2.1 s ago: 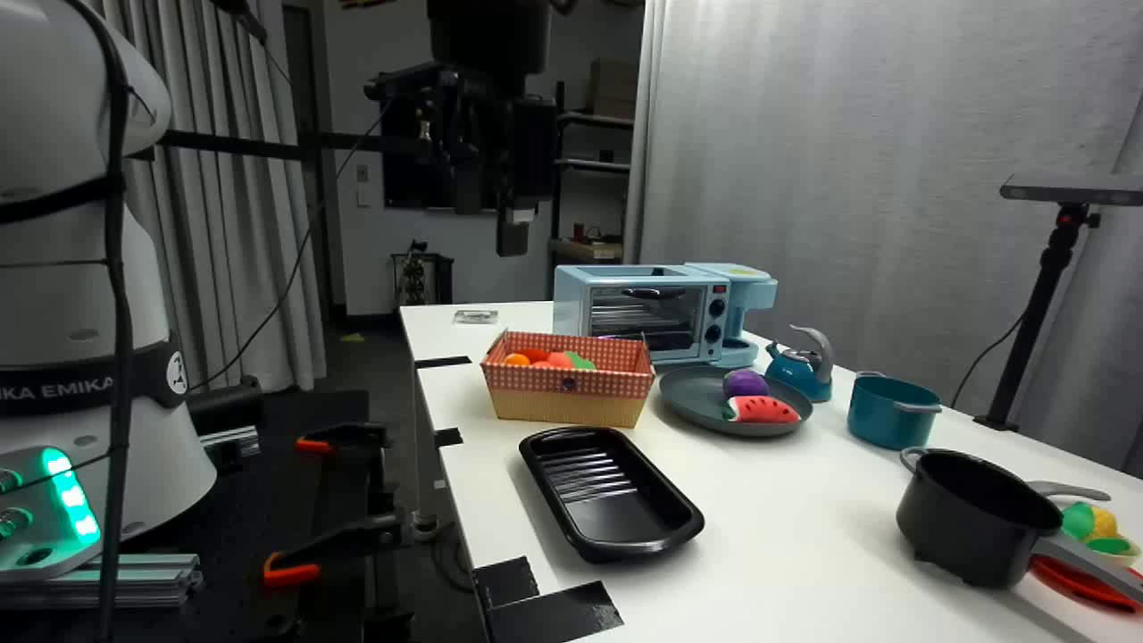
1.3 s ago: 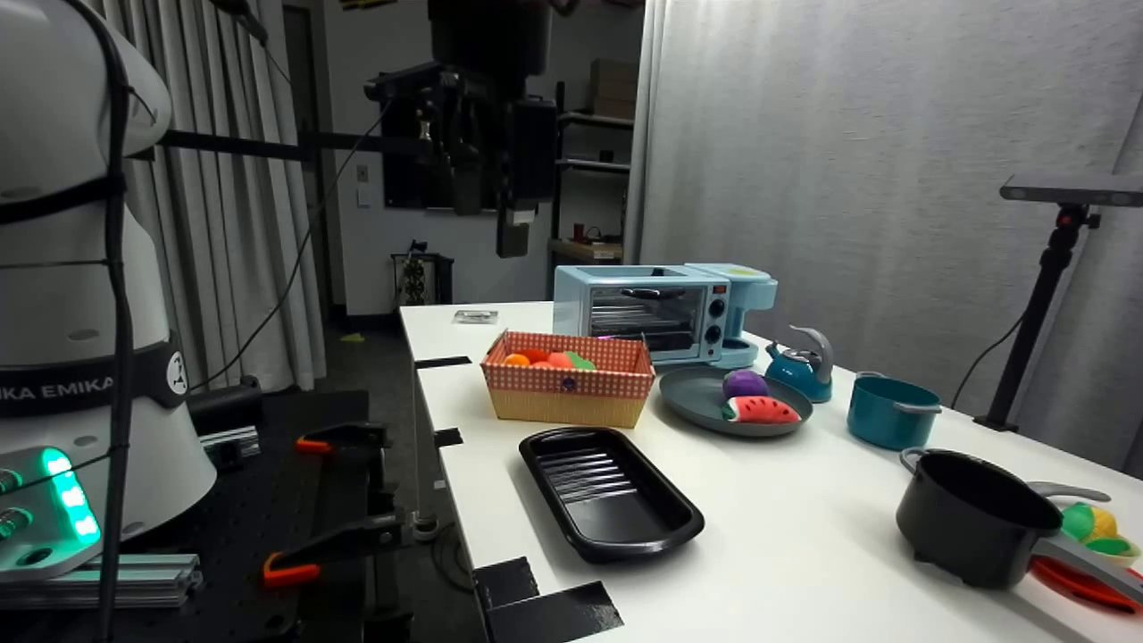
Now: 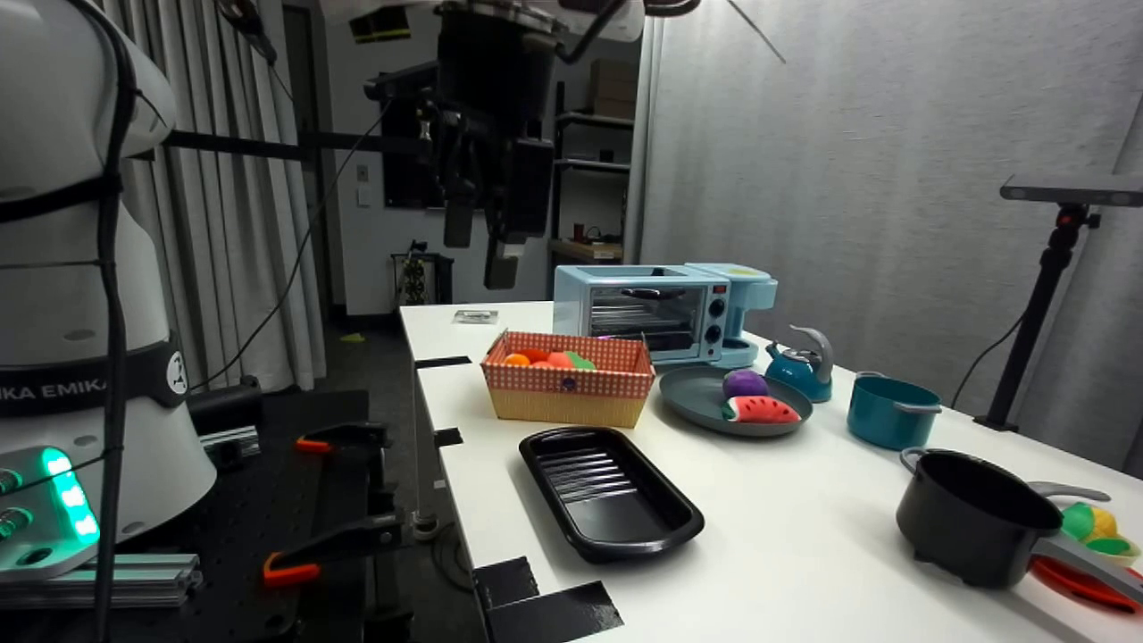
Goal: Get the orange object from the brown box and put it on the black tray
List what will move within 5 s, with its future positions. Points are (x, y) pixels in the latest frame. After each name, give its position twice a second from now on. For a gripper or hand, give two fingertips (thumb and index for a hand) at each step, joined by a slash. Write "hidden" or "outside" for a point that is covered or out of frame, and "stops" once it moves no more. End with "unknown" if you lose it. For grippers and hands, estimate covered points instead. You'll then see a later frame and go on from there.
human hand: outside outside outside outside outside (157, 82)/(175, 103) (163, 75)/(187, 98) (155, 48)/(182, 75) (155, 48)/(184, 73) (159, 58)/(182, 85) (164, 81)/(187, 102)
gripper: (496, 288)/(457, 251) (492, 320)/(448, 286) (535, 325)/(481, 301) (533, 338)/(476, 318) (523, 359)/(461, 337) (544, 360)/(481, 342) (572, 367)/(511, 354) (584, 354)/(525, 347) (589, 337)/(532, 333) (582, 345)/(528, 339) (576, 362)/(523, 353)

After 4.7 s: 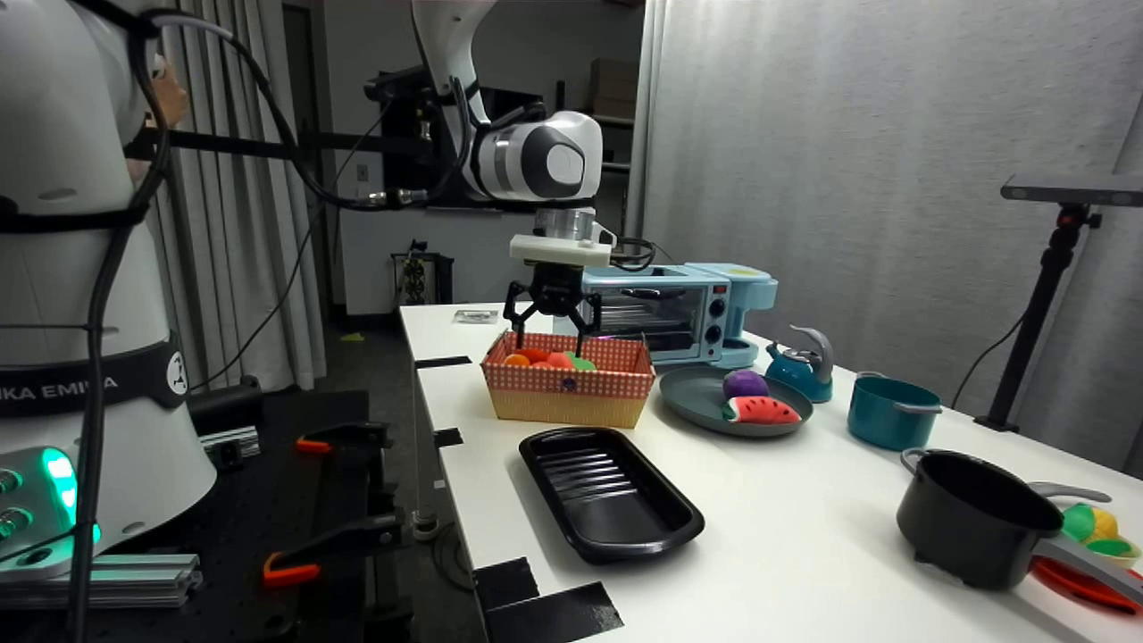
red plush strawberry: (548, 372) (548, 372) (545, 377) (545, 377) (545, 377) (556, 365) (570, 352) (595, 328) (605, 319) stops
human hand: (159, 64)/(182, 91) (168, 93)/(191, 111) (166, 89)/(189, 109) (164, 88)/(188, 108) (163, 88)/(186, 107) outside outside (182, 70)/(214, 93) (203, 80)/(231, 102) (207, 98)/(233, 117) (168, 105)/(191, 120)
gripper: (577, 353)/(523, 346) (576, 372)/(523, 361) (571, 391)/(518, 377) (564, 396)/(518, 383) (549, 398)/(532, 393) (552, 395)/(544, 393) (578, 365)/(569, 365) (600, 331)/(591, 334) (616, 318)/(607, 322) stops

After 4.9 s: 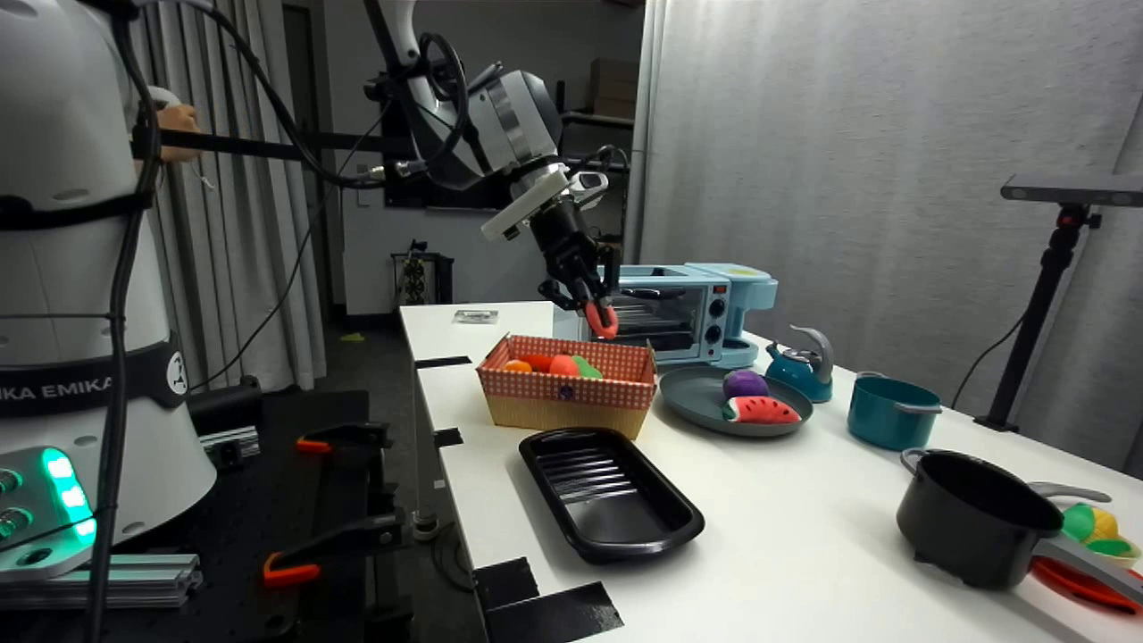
red plush strawberry: (600, 320) (594, 320) (586, 320) (580, 318) (576, 314) (573, 311) (572, 311) (612, 420) (641, 489) stops
gripper: (608, 324)/(601, 328) (604, 322)/(596, 327) (593, 324)/(585, 329) (586, 323)/(579, 328) (582, 317)/(575, 323) (578, 314)/(571, 320) (582, 308)/(564, 322) (590, 286)/(549, 323) (590, 283)/(546, 322) (585, 285)/(542, 323) (579, 307)/(536, 341)

